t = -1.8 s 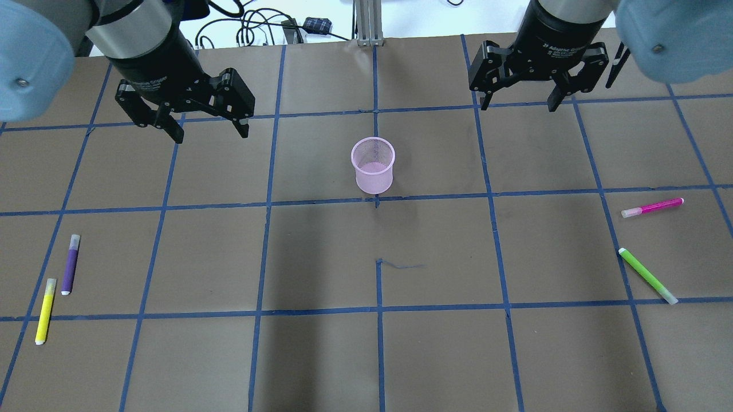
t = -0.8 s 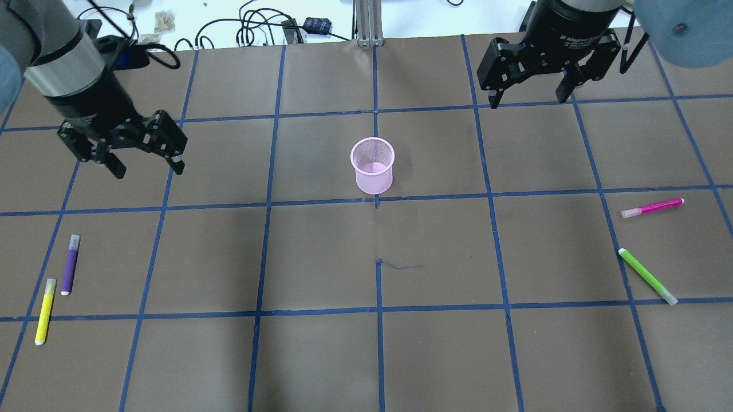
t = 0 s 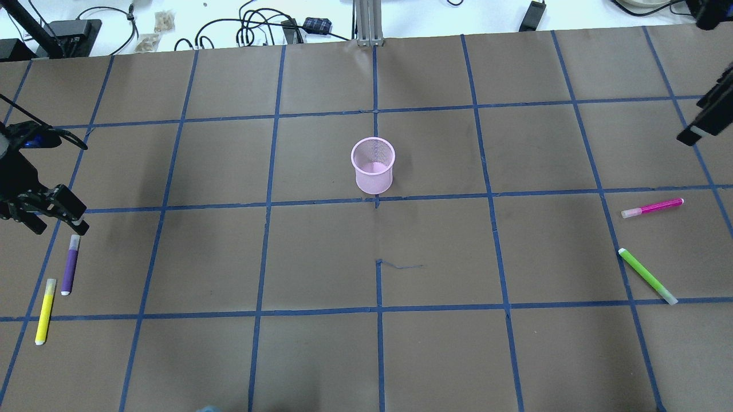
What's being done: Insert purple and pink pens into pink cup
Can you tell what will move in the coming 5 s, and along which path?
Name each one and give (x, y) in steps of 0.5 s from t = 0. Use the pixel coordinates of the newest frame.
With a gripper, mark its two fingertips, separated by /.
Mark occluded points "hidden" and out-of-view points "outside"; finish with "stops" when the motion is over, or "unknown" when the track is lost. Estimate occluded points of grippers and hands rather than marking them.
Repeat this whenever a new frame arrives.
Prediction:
pink pen: (653, 207) (653, 207) (653, 207) (653, 207) (653, 207) (653, 207) (654, 206) (614, 168) (572, 128) (478, 118) (405, 139)
robot's left gripper: (45, 235)/(87, 235) (39, 257)/(75, 266) (45, 278)/(78, 285) (31, 258)/(64, 265) (47, 260)/(77, 264) (63, 277)/(92, 279) (63, 283)/(92, 284) (70, 286)/(93, 287) (74, 285)/(91, 285) (73, 282)/(87, 282) (77, 282)/(82, 282)
robot's right gripper: (687, 140)/(706, 108) outside (732, 197)/(713, 156) (698, 211)/(685, 174) (683, 218)/(671, 184) (675, 217)/(666, 192) (670, 207)/(668, 200) (687, 172)/(685, 164) (623, 121)/(621, 112) (502, 114)/(501, 105) (432, 129)/(432, 121)

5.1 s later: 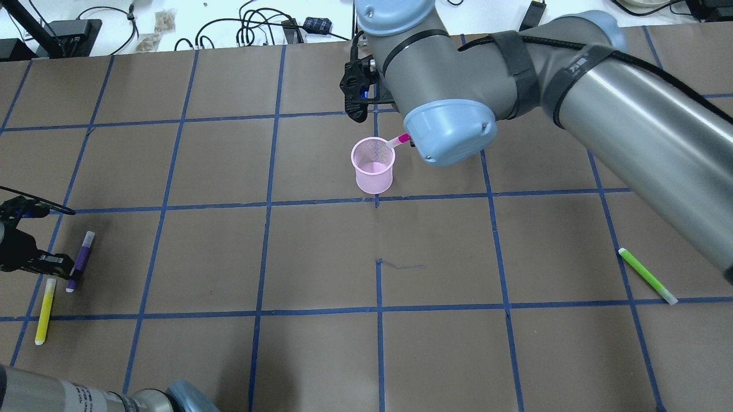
pink pen: (393, 143) hidden hidden (376, 165) stops
purple pen: (80, 261) (73, 251) (66, 241) (81, 235) (109, 218) (185, 186) (277, 174) (322, 161) (356, 152) (368, 155) (373, 158)
robot's left gripper: (76, 282)/(82, 282) (65, 272)/(71, 273) (59, 260)/(65, 260) (75, 254)/(79, 254) (107, 245)/(111, 243) (185, 205)/(190, 200) (288, 193)/(293, 186) (336, 171)/(339, 163) (359, 151)/(361, 143) (371, 156)/(373, 148) (375, 163)/(378, 155)
robot's right gripper: (425, 134)/(424, 125) (404, 150)/(403, 142) (393, 160)/(392, 151) (393, 163)/(390, 130) (451, 115)/(457, 69) (506, 110)/(538, 72) (505, 113)/(564, 99) (498, 121)/(561, 112) (485, 123)/(546, 115) (478, 127)/(538, 118) (477, 128)/(537, 118)

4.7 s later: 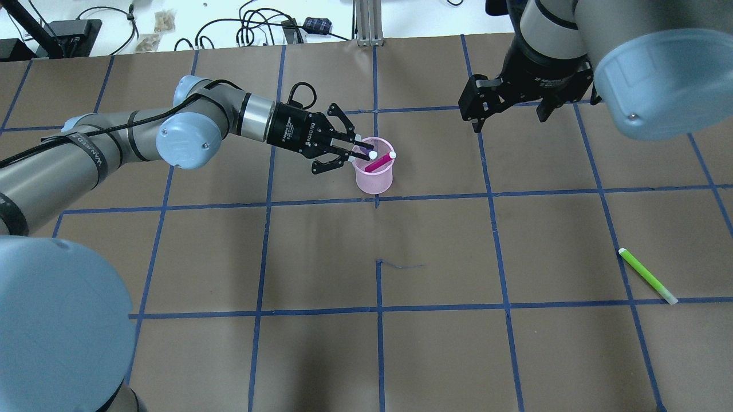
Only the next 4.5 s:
robot's left gripper: (372, 158)/(375, 151) (376, 165)/(379, 157) (377, 172)/(381, 158) (364, 178)/(378, 140) (296, 184)/(327, 151) (186, 165)/(238, 154) (164, 147)/(225, 142) (169, 151)/(230, 147) stops

